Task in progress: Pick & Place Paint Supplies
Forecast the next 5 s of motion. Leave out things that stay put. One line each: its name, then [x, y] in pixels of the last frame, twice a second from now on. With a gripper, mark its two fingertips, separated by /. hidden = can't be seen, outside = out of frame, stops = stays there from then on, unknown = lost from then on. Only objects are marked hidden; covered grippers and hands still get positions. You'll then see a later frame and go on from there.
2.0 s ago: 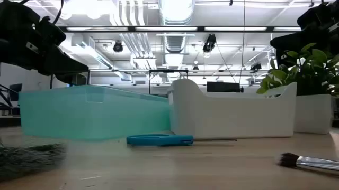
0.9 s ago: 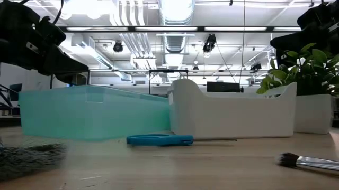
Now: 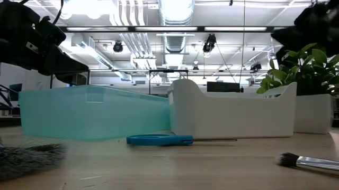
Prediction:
robot's left gripper: [87, 70]/[87, 70] [87, 70]/[87, 70] [87, 70]/[87, 70] [89, 67]/[89, 66] [89, 11]/[89, 11] outside outside outside outside outside outside
robot's right gripper: [271, 32]/[270, 34] [258, 47]/[258, 49] [266, 22]/[265, 24] outside outside outside outside outside outside outside/[219, 5] [232, 47]/[229, 51]

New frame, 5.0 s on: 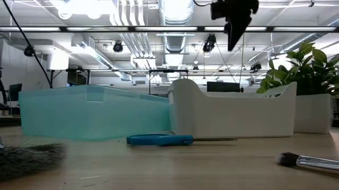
red paint bottle: hidden hidden hidden hidden hidden hidden [225, 99] [194, 71] hidden hidden hidden
robot's right gripper: [232, 47]/[229, 51] [241, 70]/[233, 72] [229, 85]/[223, 86] [232, 94]/[226, 95] [234, 98]/[228, 98] [230, 98]/[227, 98] [223, 87]/[221, 88] [194, 61]/[193, 62] [183, 82]/[182, 83] [183, 95]/[182, 95] [188, 97]/[186, 97]

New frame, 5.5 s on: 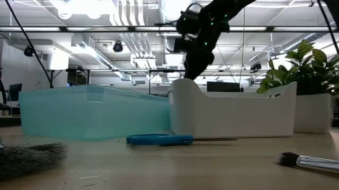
dark red paint bottle: hidden hidden hidden hidden hidden hidden [165, 60] [169, 75] hidden hidden hidden
robot's left gripper: outside [136, 39]/[136, 38] [137, 79]/[137, 79] [143, 89]/[142, 89] [138, 96]/[137, 96] [136, 100]/[136, 100] [158, 55]/[157, 54] [170, 64]/[171, 62] [177, 80]/[178, 79] [176, 92]/[177, 92] [176, 96]/[177, 96]
robot's right gripper: [184, 84]/[183, 84] [191, 21]/[192, 28] outside/[205, 7] outside/[206, 8] outside/[206, 8] [206, 0]/[207, 10] [205, 2]/[208, 11] [205, 1]/[208, 11] [207, 4]/[210, 13] stops

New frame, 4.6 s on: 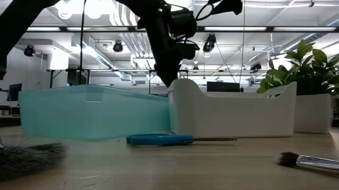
robot's left gripper: [176, 95]/[176, 94] [175, 95]/[177, 95] [175, 67]/[178, 65] [112, 60]/[104, 44] outside outside outside outside outside outside outside
robot's right gripper: [207, 4]/[209, 14] [207, 4]/[209, 13] [207, 4]/[210, 14] [209, 1]/[211, 11] outside/[211, 11] outside/[211, 10] outside/[211, 11] outside/[211, 11] outside/[211, 11] outside/[211, 12] outside/[207, 5]

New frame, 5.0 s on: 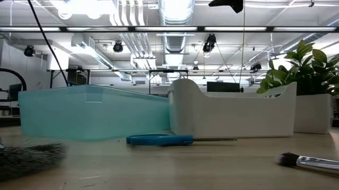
yellow and black paintbrush: hidden hidden hidden hidden hidden hidden hidden [204, 25] [203, 39] [202, 63] [201, 83]
robot's left gripper: outside outside outside outside outside outside outside outside outside outside [120, 3]/outside
robot's right gripper: outside/[207, 5] outside outside outside outside outside outside outside [226, 33]/[228, 38] [210, 62]/[213, 66] [200, 74]/[203, 77]

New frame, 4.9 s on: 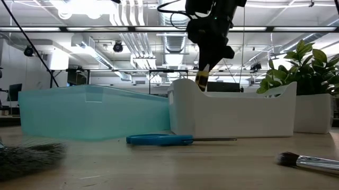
yellow and black paintbrush: [201, 81] [200, 92] [199, 98] hidden hidden hidden hidden hidden hidden hidden hidden
robot's left gripper: [120, 2]/outside [119, 3]/[122, 0] [119, 3]/[122, 0] [118, 3]/[121, 1] [118, 3]/[121, 1] [118, 4]/[121, 1] [117, 4]/[120, 2] [118, 4]/[120, 1] outside outside outside
robot's right gripper: [201, 71]/[204, 73] [198, 84]/[202, 85] [194, 92]/[198, 93] [191, 91]/[195, 92] [193, 93]/[197, 94] [193, 94]/[196, 94] [188, 92]/[198, 95] [187, 66]/[198, 73] [245, 16]/[241, 39] outside outside

